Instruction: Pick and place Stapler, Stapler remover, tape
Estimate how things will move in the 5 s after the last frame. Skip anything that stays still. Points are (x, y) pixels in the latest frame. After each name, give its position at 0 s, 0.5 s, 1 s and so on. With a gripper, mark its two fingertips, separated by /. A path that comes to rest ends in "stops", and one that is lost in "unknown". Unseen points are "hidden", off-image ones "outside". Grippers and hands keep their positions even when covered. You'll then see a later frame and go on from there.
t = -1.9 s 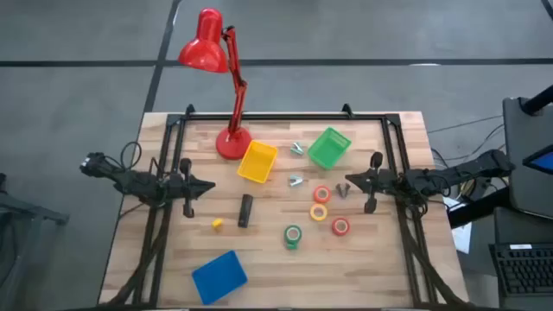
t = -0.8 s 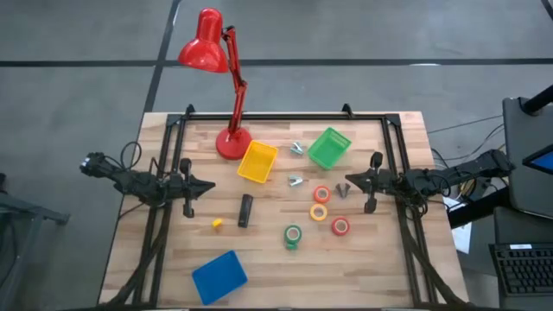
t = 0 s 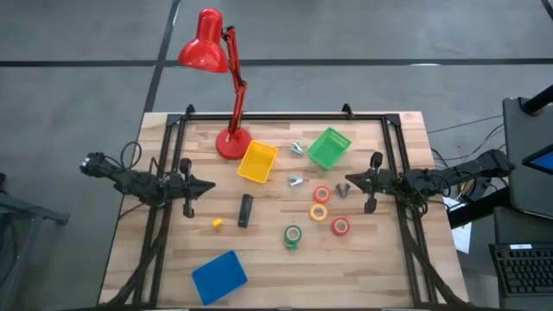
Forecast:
robot's left gripper: (215, 185)/(215, 186) (213, 174)/(213, 175) (210, 175)/(210, 176) (226, 183)/(229, 191) (232, 186)/(241, 196) (239, 194)/(250, 206) (239, 196)/(249, 207) (240, 200)/(250, 211) (242, 203)/(248, 209) stops

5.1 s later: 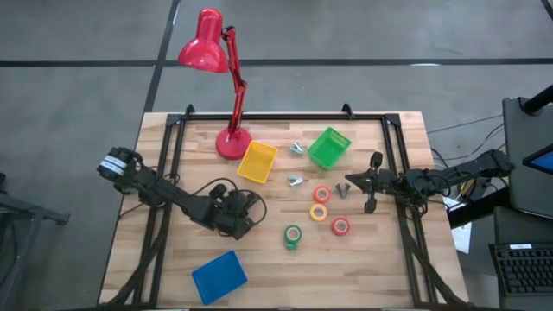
black stapler: (247, 208) (247, 194) (247, 179) (252, 172) (259, 167) (263, 165) stops
robot's left gripper: (245, 199)/(250, 205) (250, 195)/(254, 201) (245, 176)/(250, 182) (244, 153)/(250, 158) (253, 152)/(259, 155) (260, 157)/(266, 160) (261, 159)/(267, 162) (260, 158)/(268, 165) (231, 186)/(237, 195) (218, 206)/(223, 216) (216, 212)/(221, 222)

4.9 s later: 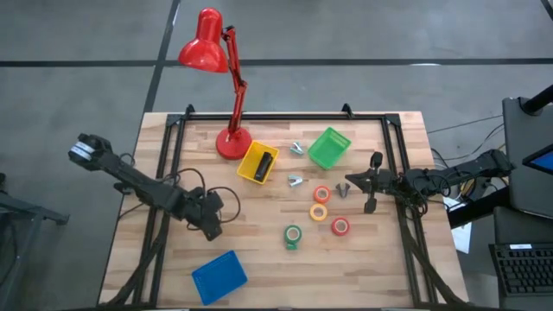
small yellow stapler: hidden (217, 223) (217, 223) (217, 223) hidden hidden (217, 223) (217, 223) (217, 223) (225, 212) (238, 182)
robot's left gripper: (218, 211)/(222, 221) (217, 216)/(221, 227) (218, 217)/(221, 226) (223, 219)/(224, 222) (223, 219)/(224, 223) (231, 214)/(232, 215) (217, 214)/(219, 218) (210, 214)/(213, 223) (214, 218)/(215, 221) (221, 211)/(221, 211) (232, 175)/(233, 176)

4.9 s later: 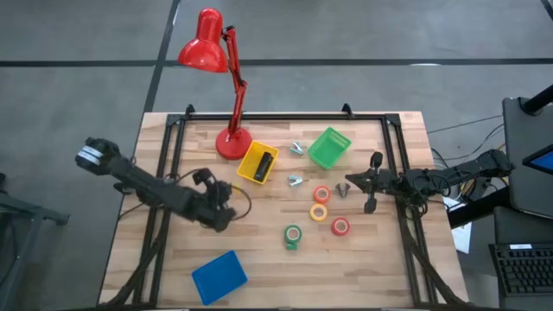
small yellow stapler: (236, 187) (246, 164) (252, 157) (254, 160) stops
robot's left gripper: (231, 184)/(232, 184) (243, 162)/(243, 162) (244, 157)/(245, 157) (245, 157)/(247, 159) (257, 168)/(262, 175) (267, 204)/(268, 215) (284, 227)/(284, 238) (289, 216)/(293, 226) (289, 217)/(293, 226) (290, 230)/(291, 241) (286, 244)/(287, 255)

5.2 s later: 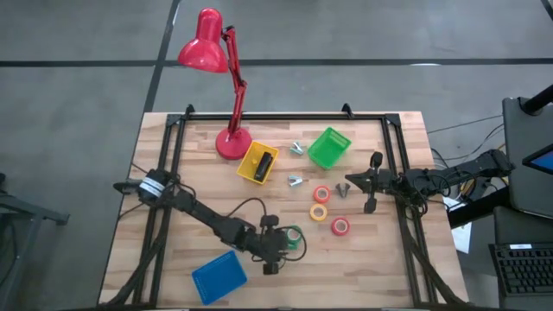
small green stapler: (291, 246) (291, 246) (292, 248) (292, 249) (288, 251) (266, 261) (230, 278) (220, 274) hidden hidden (231, 270)
robot's left gripper: (288, 241)/(288, 252) (289, 240)/(289, 251) (292, 242)/(292, 253) (293, 245)/(293, 251) (291, 252)/(291, 258) (269, 255)/(268, 261) (231, 274)/(229, 281) (215, 267)/(215, 274) (216, 265)/(216, 271) (216, 255)/(217, 269) (225, 243)/(225, 253)

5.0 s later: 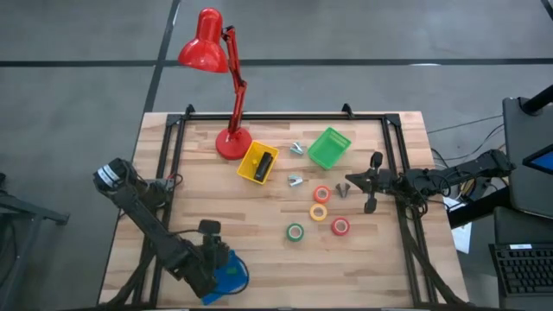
robot's left gripper: (225, 243)/(225, 253) (251, 234)/(251, 234) (225, 193)/(225, 194) (214, 193)/(214, 193) (212, 202)/(212, 202) stops
robot's right gripper: (345, 177)/(345, 177) (345, 177)/(345, 177) (345, 177)/(345, 177) (345, 177)/(345, 177) (345, 177)/(345, 177) (345, 177)/(345, 177) (353, 171)/(353, 171) (333, 210)/(333, 210) (340, 229)/(343, 222) (339, 236)/(341, 230) (337, 236)/(338, 232)

